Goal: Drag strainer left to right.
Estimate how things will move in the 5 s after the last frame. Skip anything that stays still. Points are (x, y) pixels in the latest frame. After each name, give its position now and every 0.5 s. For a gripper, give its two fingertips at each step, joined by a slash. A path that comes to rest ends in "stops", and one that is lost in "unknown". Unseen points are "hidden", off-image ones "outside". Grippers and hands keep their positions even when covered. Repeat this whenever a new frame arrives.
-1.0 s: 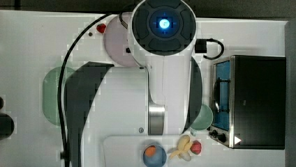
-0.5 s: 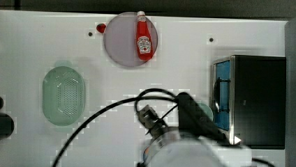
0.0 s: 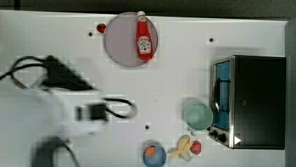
green oval strainer: (64, 95) (64, 95) (64, 95) (64, 95) (68, 96) (76, 96) (96, 95) (116, 94) (141, 94) (157, 95) (159, 96)
gripper: (96, 113)/(69, 91) (51, 121)/(37, 101) (50, 118)/(46, 96) (69, 110)/(67, 91) (86, 104)/(87, 86) (92, 110)/(93, 91) (106, 111)/(107, 92) (128, 107)/(129, 89) (152, 108)/(153, 89) (167, 110)/(168, 92) (171, 107)/(168, 89)

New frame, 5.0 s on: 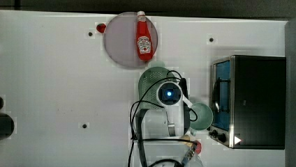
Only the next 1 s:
gripper: (170, 107)/(169, 89) (163, 101)/(157, 81) (157, 111)/(147, 86)

